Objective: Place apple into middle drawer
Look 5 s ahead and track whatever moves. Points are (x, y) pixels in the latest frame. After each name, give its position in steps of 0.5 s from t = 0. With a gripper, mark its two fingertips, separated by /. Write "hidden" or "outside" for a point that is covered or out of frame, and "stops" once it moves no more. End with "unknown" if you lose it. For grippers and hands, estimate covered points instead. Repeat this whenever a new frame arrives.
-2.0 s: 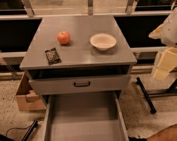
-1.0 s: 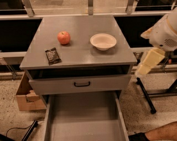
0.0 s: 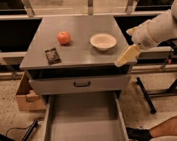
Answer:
red apple: (64, 38) (64, 38) (64, 38) (64, 38) (64, 38) (64, 38) (64, 38) (64, 38) (63, 37) (63, 33) (62, 32)
robot gripper with yellow fingers: (117, 65)/(127, 31) (107, 58)/(120, 26) (103, 56)/(117, 25) (89, 45)/(104, 19) (76, 39)/(93, 17) (66, 39)/(82, 20) (56, 40)/(73, 23) (55, 42)/(69, 26) (58, 42)/(67, 30) (58, 37)/(66, 27) (58, 36)/(65, 26)

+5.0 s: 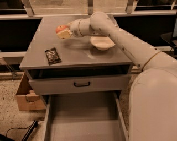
red apple: (62, 32) (62, 31) (63, 28) (73, 32) (83, 37) (94, 46) (105, 66) (109, 75) (105, 86) (98, 97) (91, 105)
robot gripper with yellow fingers: (58, 36)/(65, 26) (58, 35)/(65, 26) (59, 32)/(66, 21) (68, 38)/(76, 25) (78, 43)/(86, 28) (88, 53)/(97, 37) (99, 72)/(109, 56) (102, 81)/(112, 66) (99, 92)/(108, 77) (93, 104)/(101, 88) (86, 112)/(93, 97)

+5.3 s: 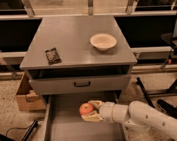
red apple: (87, 110) (82, 115) (76, 121) (70, 123) (68, 124) (67, 125) (67, 124) (84, 135) (89, 138) stops
robot gripper with yellow fingers: (82, 117)/(88, 102) (78, 123)/(84, 107) (72, 129)/(78, 113) (67, 131)/(72, 116) (64, 132)/(69, 117) (64, 132)/(68, 117) (63, 132)/(68, 117) (63, 138)/(72, 112) (63, 140)/(73, 110) (63, 138)/(72, 107) (65, 134)/(72, 103)

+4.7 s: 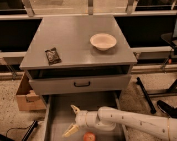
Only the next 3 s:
robot gripper with yellow fingers: (63, 136)/(71, 105) (66, 134)/(73, 102) (71, 132)/(75, 98) (76, 133)/(76, 96) (77, 133)/(77, 96) (83, 125)/(80, 89) (95, 111)/(89, 76)

